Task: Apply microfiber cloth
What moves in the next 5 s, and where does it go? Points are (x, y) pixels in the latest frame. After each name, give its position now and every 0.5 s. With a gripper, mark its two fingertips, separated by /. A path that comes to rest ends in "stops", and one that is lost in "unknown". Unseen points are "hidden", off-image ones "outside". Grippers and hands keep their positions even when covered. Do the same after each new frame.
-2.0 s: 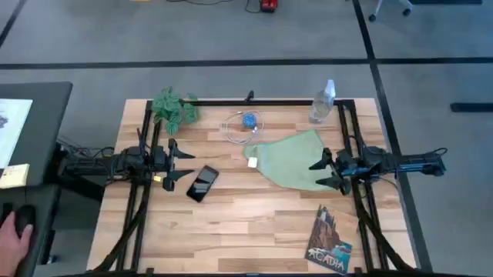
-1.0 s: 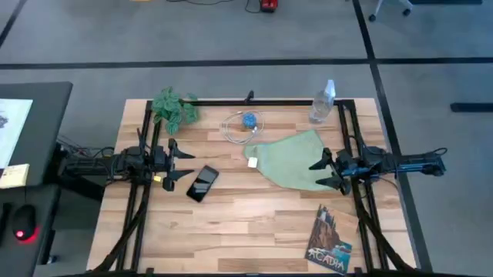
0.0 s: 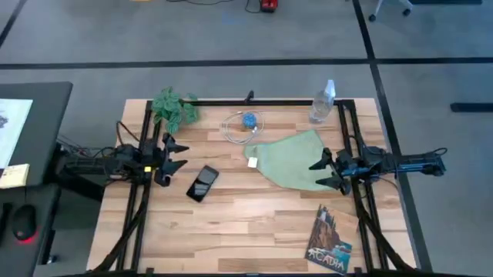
green microfiber cloth: (290, 160) (290, 160) (290, 160) (290, 161) (290, 161) (259, 189) (227, 218) (217, 225) (212, 226) (209, 227) (208, 227)
left gripper: (190, 148)/(188, 161) (236, 155)/(234, 170) (243, 157)/(241, 169) (250, 158)/(248, 167) (257, 159)/(255, 166) (225, 189)/(224, 194) (194, 218)/(193, 221) (182, 229)/(182, 232) (176, 235)/(176, 239) (185, 226)/(187, 232) (203, 206)/(209, 216)

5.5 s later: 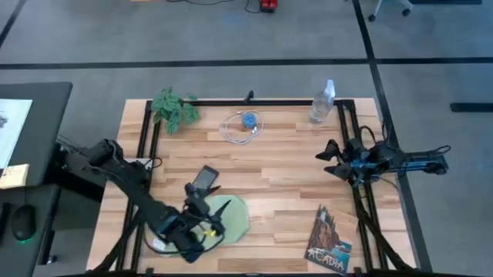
clear spray bottle: (322, 104) (322, 104) (322, 104) (322, 104) (322, 104) (322, 103) (306, 137) (286, 190) (281, 223) (277, 237) (275, 237)
left gripper: (221, 185)/(231, 199) (223, 184)/(233, 198) (225, 183)/(235, 196) (226, 182)/(236, 195) (226, 182)/(236, 195) (226, 183)/(236, 195) (229, 186)/(238, 199) (232, 193)/(240, 208) (232, 199)/(240, 215) stops
right gripper: (315, 156)/(324, 168) (317, 131)/(327, 141) (320, 105)/(331, 114) (322, 89)/(334, 96) (324, 90)/(332, 94) (324, 91)/(331, 94) (307, 123)/(314, 127) (287, 175)/(293, 180) (280, 212)/(287, 216) (276, 231)/(286, 235) (285, 239)/(292, 247)

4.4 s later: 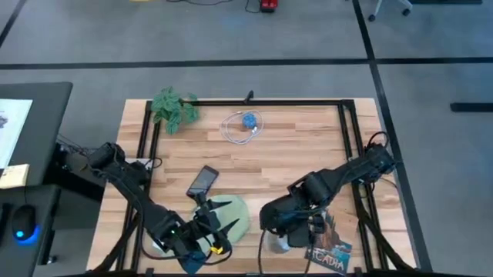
clear spray bottle: (277, 237) (276, 237) (274, 237) (273, 237) (273, 237) (273, 235) (273, 233) (273, 232) (273, 232) (280, 229) (290, 224)
right gripper: (274, 229)/(285, 233) (284, 237)/(291, 245) (293, 245)/(296, 256) (298, 252)/(299, 269) (285, 238)/(282, 260) (279, 223)/(271, 243) (278, 224)/(272, 237) (279, 226)/(273, 237) (279, 220)/(271, 237) (284, 217)/(276, 234) (292, 215)/(286, 228)

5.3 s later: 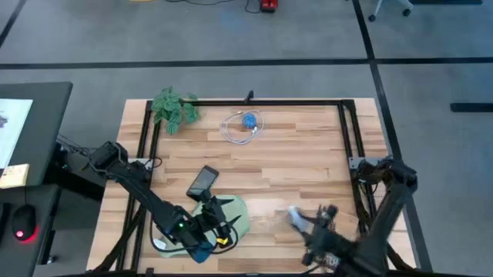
black smartphone: (203, 183) (203, 183) (203, 183) (203, 183) (203, 183) (203, 183) (210, 179) (217, 175) (222, 175) (230, 178) (231, 178)
left gripper: (235, 199)/(242, 215) (237, 204)/(244, 219) (235, 207)/(242, 223) (218, 203)/(224, 217) (194, 178)/(204, 189) (191, 184)/(197, 192) (198, 185)/(202, 191) (207, 182)/(211, 188) (213, 181)/(216, 187) (220, 183)/(223, 189) (225, 184)/(227, 189)
right gripper: (297, 214)/(293, 225) (305, 211)/(299, 222) (310, 208)/(303, 220) (310, 201)/(302, 224) (297, 197)/(291, 219) (245, 178)/(245, 193) (221, 167)/(225, 179) (225, 165)/(228, 177) (233, 167)/(234, 177) (234, 169)/(235, 179) (232, 171)/(236, 180)

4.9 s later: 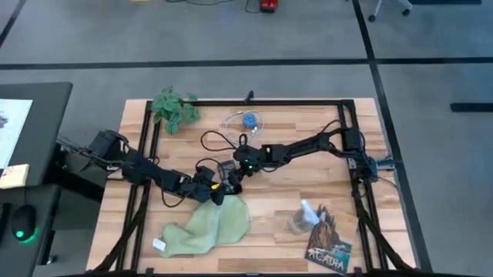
black smartphone: (230, 178) (232, 178) (233, 177) (234, 175) (235, 173) (235, 171) (232, 174) (259, 161) (278, 155) (274, 158) (274, 158)
left gripper: (224, 184)/(226, 189) (227, 184)/(228, 189) (228, 183)/(230, 188) (230, 182)/(231, 186) (230, 180)/(232, 185) (230, 179)/(232, 184) (227, 181)/(229, 185) (230, 181)/(231, 184) (255, 178)/(255, 183) (272, 171)/(273, 181) (278, 171)/(280, 179)
right gripper: (233, 171)/(235, 180) (232, 171)/(237, 179) (234, 170)/(239, 178) (237, 168)/(241, 175) (238, 167)/(242, 173) (236, 167)/(240, 173) (236, 171)/(238, 174) (262, 161)/(264, 164) (280, 160)/(281, 164) (276, 163)/(277, 167) (276, 163)/(277, 167)

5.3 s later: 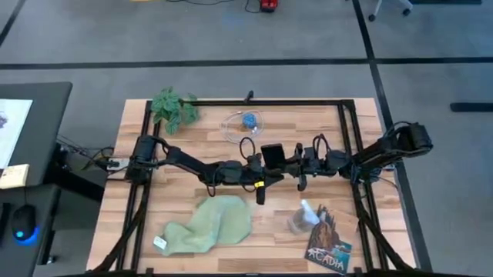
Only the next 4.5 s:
left gripper: (282, 170)/(284, 177) (280, 179)/(281, 183) (276, 184)/(276, 191) (272, 172)/(274, 186) (274, 168)/(276, 181) (275, 164)/(279, 177) (276, 161)/(280, 172) (276, 161)/(280, 169) (277, 163)/(280, 171) (278, 166)/(280, 175)

